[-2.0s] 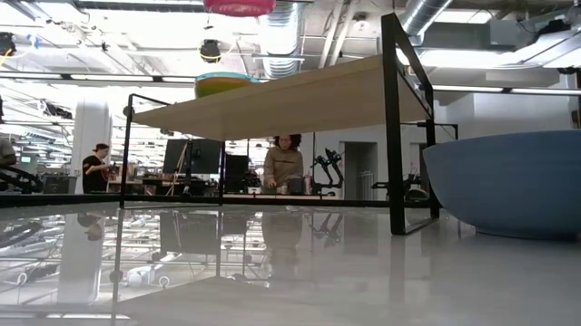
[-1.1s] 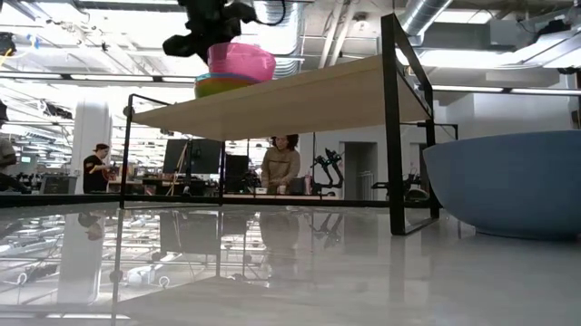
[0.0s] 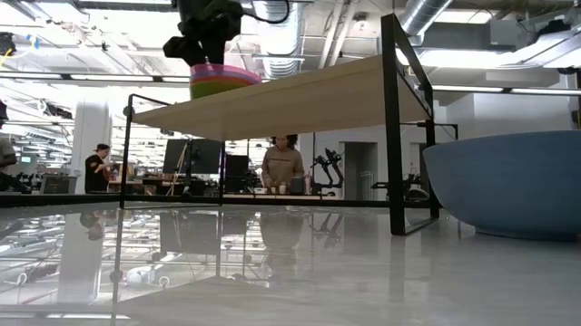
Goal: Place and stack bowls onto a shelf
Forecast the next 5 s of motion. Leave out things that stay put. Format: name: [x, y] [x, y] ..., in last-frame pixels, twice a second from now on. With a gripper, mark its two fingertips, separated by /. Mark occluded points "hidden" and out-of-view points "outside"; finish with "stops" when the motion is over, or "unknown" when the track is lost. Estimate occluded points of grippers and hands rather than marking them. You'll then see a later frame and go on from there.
large pink bowl: hidden hidden hidden hidden hidden [525, 156] [469, 38] hidden hidden hidden hidden
left gripper: [200, 74]/[218, 72] [209, 49]/[224, 37] [219, 22]/[232, 6] [221, 20]/[233, 5] [222, 20]/[234, 6] [226, 18]/[237, 5] outside outside outside outside outside
right gripper: outside [476, 73]/[491, 78] [535, 122]/[546, 127] [576, 140]/[579, 146] [574, 153]/[579, 157] [574, 142]/[579, 145] [488, 12]/[495, 6] outside outside outside outside

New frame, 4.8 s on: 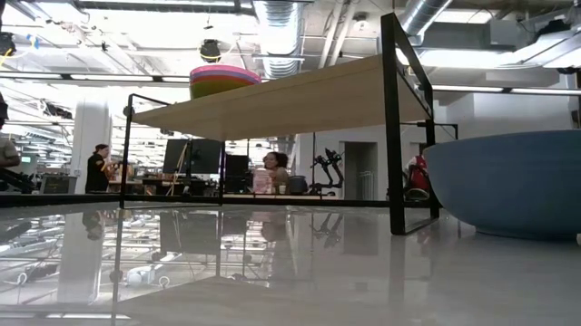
large pink bowl: hidden hidden hidden hidden [311, 22] [314, 49] [312, 57] stops
left gripper: outside outside outside outside [290, 10]/[295, 5] [292, 37]/[297, 30] [281, 44]/[292, 38] [295, 24]/[304, 26] outside outside outside
right gripper: outside outside outside outside outside outside outside [433, 20]/[440, 14] [481, 83]/[496, 81] [530, 146]/[551, 148] [554, 169]/[568, 170]

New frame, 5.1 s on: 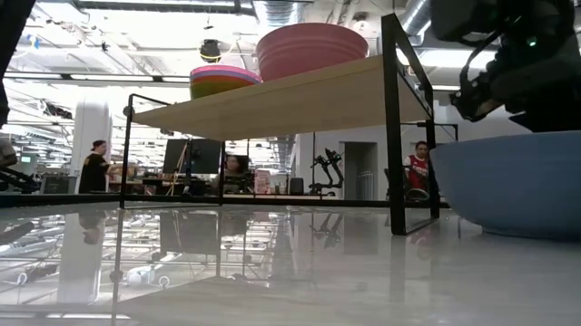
large blue bowl: [532, 184] [543, 105] hidden hidden hidden hidden hidden hidden hidden hidden hidden
right gripper: [558, 172]/[570, 172] [562, 92]/[573, 92] outside outside outside outside outside outside outside outside outside

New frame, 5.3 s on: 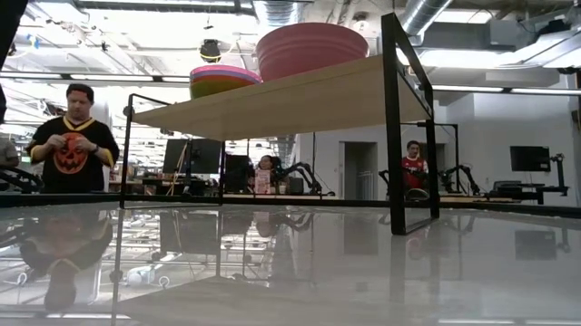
large blue bowl: hidden hidden [303, 17] [313, 10] [315, 19] [317, 26] [317, 29] [317, 32] [317, 34] [317, 37] [317, 45]

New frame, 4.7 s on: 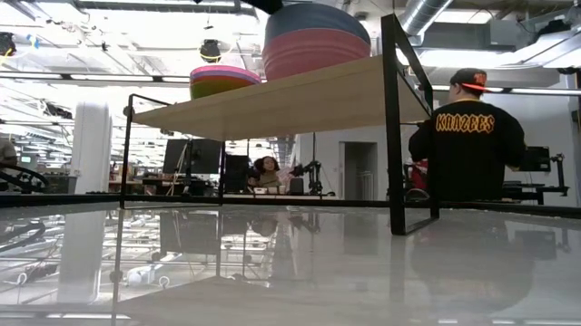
left gripper: [274, 15]/[282, 8] [271, 27]/[276, 22] outside outside outside outside outside outside outside outside outside

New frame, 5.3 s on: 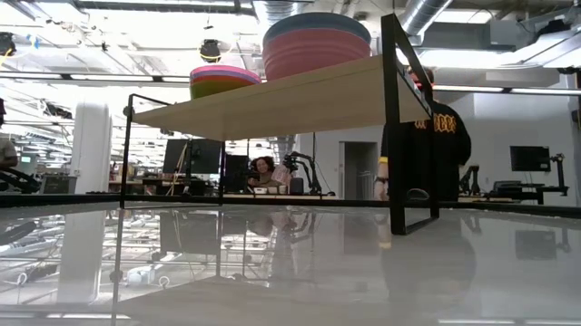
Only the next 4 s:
large white bowl: hidden hidden hidden hidden hidden hidden [302, 8] [307, 18] [311, 28]

